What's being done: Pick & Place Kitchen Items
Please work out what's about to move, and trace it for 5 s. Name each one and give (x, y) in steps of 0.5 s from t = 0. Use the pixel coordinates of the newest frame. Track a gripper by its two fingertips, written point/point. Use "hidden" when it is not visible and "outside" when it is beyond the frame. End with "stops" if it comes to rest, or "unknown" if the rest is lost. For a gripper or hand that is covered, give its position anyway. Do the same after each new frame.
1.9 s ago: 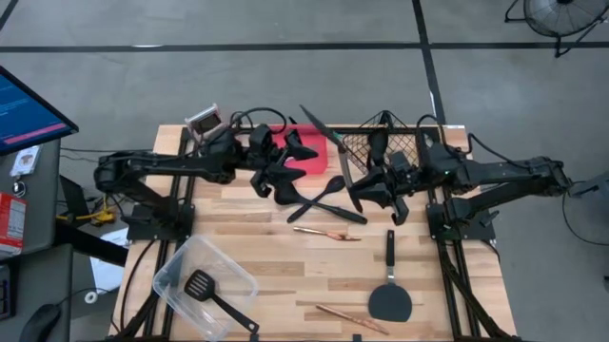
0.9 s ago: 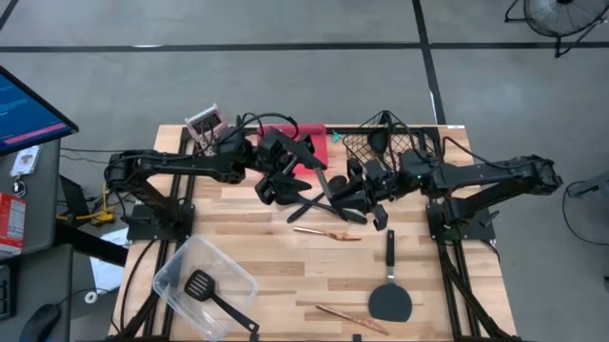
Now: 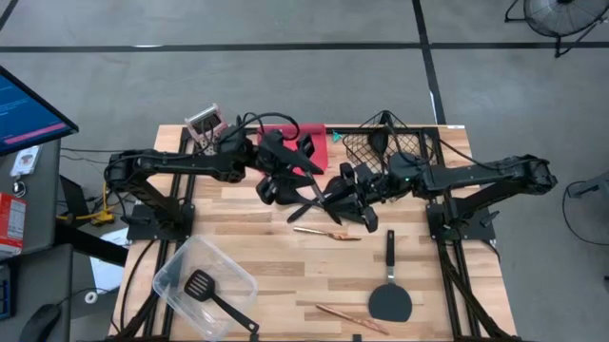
long black spatula with steel shaft: (309, 176) (309, 175) (305, 159) (282, 178) (225, 211) (175, 238) (154, 252) (144, 260) (142, 265) (147, 269) (159, 267)
robot's left gripper: (323, 174)/(316, 181) (321, 178)/(319, 180) (319, 145)/(317, 146) (287, 185)/(287, 184) (221, 215)/(221, 215) (181, 246)/(182, 246) (161, 258)/(162, 259) (153, 266)/(154, 267) (151, 269)/(152, 271) stops
robot's right gripper: (324, 209)/(322, 204) (326, 209)/(322, 200) (363, 193)/(355, 175) (367, 192)/(363, 176) (361, 200)/(357, 186) (357, 201)/(354, 188) (349, 205)/(347, 192) stops

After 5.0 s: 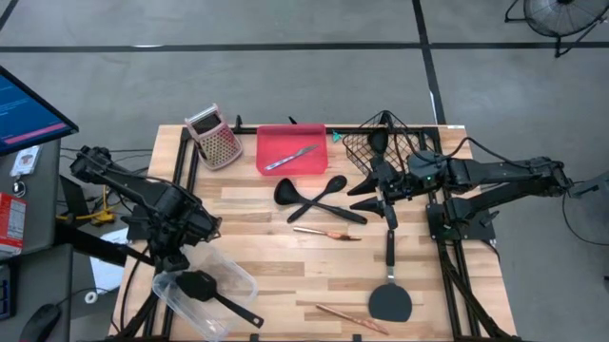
long black spatula with steel shaft: (160, 267) (156, 270) (153, 273) (151, 276) (148, 279) (147, 281) stops
black slotted spatula: (222, 299) (222, 299) (223, 297) (226, 292) (229, 288) stops
robot's left gripper: (153, 267)/(157, 274) (151, 265)/(155, 272) (184, 270)/(188, 273) (255, 223)/(252, 222) (289, 180)/(288, 185) (314, 196)/(316, 207) (326, 197)/(328, 210) (326, 201)/(327, 214) (324, 203)/(326, 216) (321, 211)/(322, 215) (318, 215)/(318, 215)
robot's right gripper: (350, 207)/(348, 194) (350, 208)/(348, 194) (350, 208)/(348, 194) (351, 210)/(349, 197) (359, 214)/(360, 203) (362, 215)/(364, 203) stops

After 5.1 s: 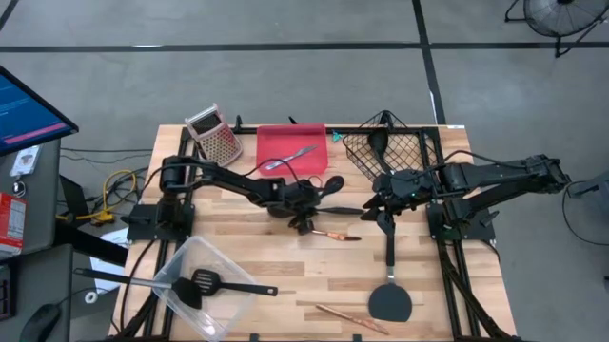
black ladle: (312, 209) (310, 187) (295, 160) (297, 159) (298, 158) (300, 157) (311, 158) (321, 158) (336, 172) (383, 143) (391, 157)
robot's left gripper: (318, 215)/(318, 215) (321, 191)/(321, 191) (306, 160)/(306, 160) (307, 154)/(307, 154) (308, 154)/(308, 154) (310, 156)/(310, 156) (316, 162)/(316, 162) (316, 166)/(317, 171) (316, 163)/(318, 176) (305, 155)/(305, 166) (303, 154)/(304, 165)
robot's right gripper: (361, 218)/(363, 208) (353, 223)/(352, 213) (348, 207)/(343, 195) (335, 160)/(336, 146) (327, 143)/(329, 124) (316, 139)/(316, 120) (315, 140)/(314, 134) (327, 137)/(327, 131) (336, 146)/(336, 140) (368, 131)/(370, 125) (372, 135)/(374, 130)

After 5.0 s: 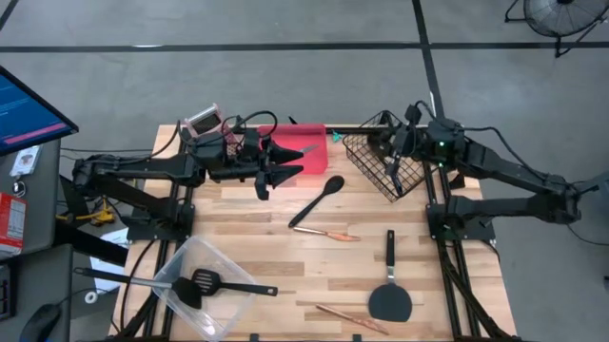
black ladle: (391, 157) (384, 165) (381, 170) stops
robot's right gripper: (372, 135)/(374, 130) (369, 136)/(371, 130) (368, 136)/(370, 131) (367, 140)/(372, 128) (378, 143)/(386, 127) (394, 164)/(405, 154) (400, 222)/(412, 213) (404, 265)/(420, 256) (385, 276)/(401, 270) (387, 274)/(400, 270) (395, 272)/(399, 271)

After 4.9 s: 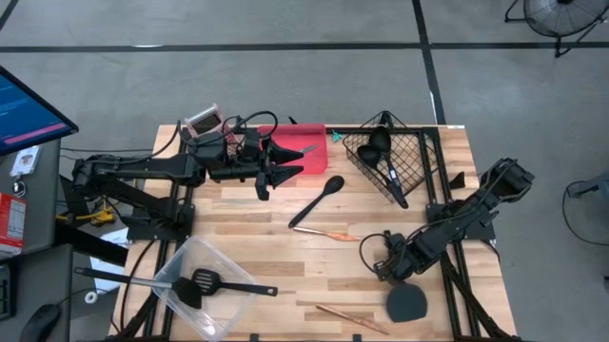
wide rounded black turner: (400, 283) (394, 285) (385, 282) (370, 257) (354, 228) (353, 227) stops
robot's left gripper: (304, 155)/(304, 166) (304, 155)/(304, 166) (304, 154)/(304, 166) (304, 161)/(303, 172) (301, 154)/(296, 165) (318, 155)/(310, 165) (336, 161)/(327, 169) (346, 166)/(335, 174) (348, 173)/(338, 181) (357, 182)/(347, 190) (353, 185)/(350, 187)
robot's right gripper: (395, 272)/(399, 271) (393, 274)/(397, 273) (376, 275)/(379, 274) (362, 248)/(363, 247) (350, 219)/(349, 217) (350, 209)/(348, 206) (350, 211)/(348, 208) (345, 217)/(343, 214) stops

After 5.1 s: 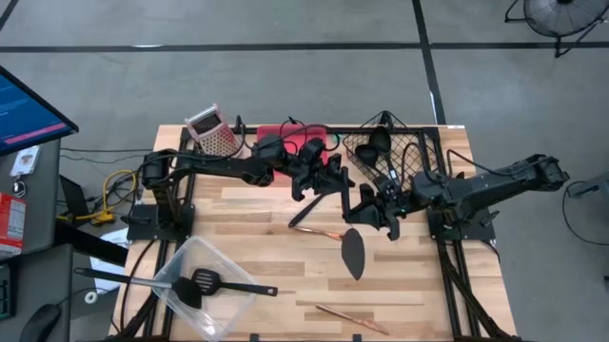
wide rounded black turner: (349, 229) (348, 231) (344, 234) (336, 240) (304, 213) (244, 224) (218, 246) (209, 258) (208, 263) (214, 273) (224, 284)
black slotted spatula: (230, 286) (230, 286) (230, 286) (230, 286) (230, 286) (230, 286) (230, 286) (230, 282) (230, 275) stops
robot's left gripper: (352, 186)/(350, 188) (352, 186)/(350, 187) (353, 186)/(351, 187) (351, 193)/(350, 193) (314, 174)/(313, 175) (252, 194)/(251, 197) (227, 231)/(225, 233) (227, 252)/(225, 255) (227, 264)/(225, 268) (228, 263)/(220, 274) (242, 258)/(232, 274)
robot's right gripper: (345, 219)/(343, 216) (346, 220)/(342, 214) (349, 231)/(344, 224) (354, 225)/(350, 218) (366, 223)/(364, 216) (359, 227)/(359, 219) (354, 230)/(355, 222) stops

